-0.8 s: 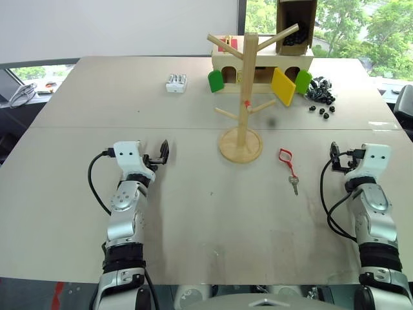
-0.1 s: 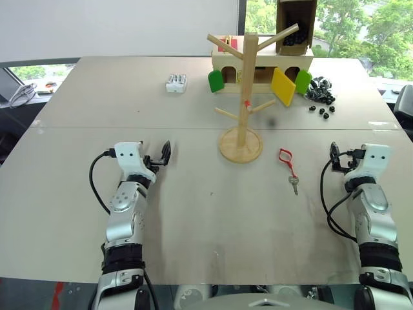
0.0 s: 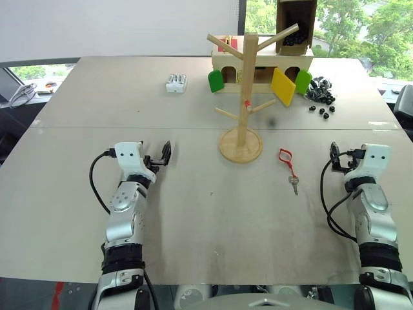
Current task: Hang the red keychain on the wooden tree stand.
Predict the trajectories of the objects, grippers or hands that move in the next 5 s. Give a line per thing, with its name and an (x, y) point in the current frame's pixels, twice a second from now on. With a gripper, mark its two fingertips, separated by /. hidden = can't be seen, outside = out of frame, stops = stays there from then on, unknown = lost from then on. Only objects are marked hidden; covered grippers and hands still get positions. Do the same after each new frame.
red keychain with key: (289, 169) (289, 169) (289, 169) (289, 169) (289, 169) (289, 144) (286, 113) (272, 88) (259, 117) (253, 118) (239, 119)
left gripper: (142, 141)/(169, 141) (179, 153)/(199, 168) (210, 163)/(224, 191) (212, 162)/(225, 191) (211, 164)/(225, 192) (211, 157)/(226, 185) (206, 139)/(223, 165) (191, 96)/(210, 121) (195, 107)/(212, 137) stops
right gripper: (334, 142)/(362, 145) (305, 144)/(334, 141) (281, 152)/(308, 144) (277, 165)/(303, 163) (274, 165)/(298, 165) (281, 142)/(294, 141) (284, 112)/(289, 110) (273, 91)/(277, 88) (262, 119)/(267, 115) (257, 119)/(267, 108) (248, 120)/(272, 99)

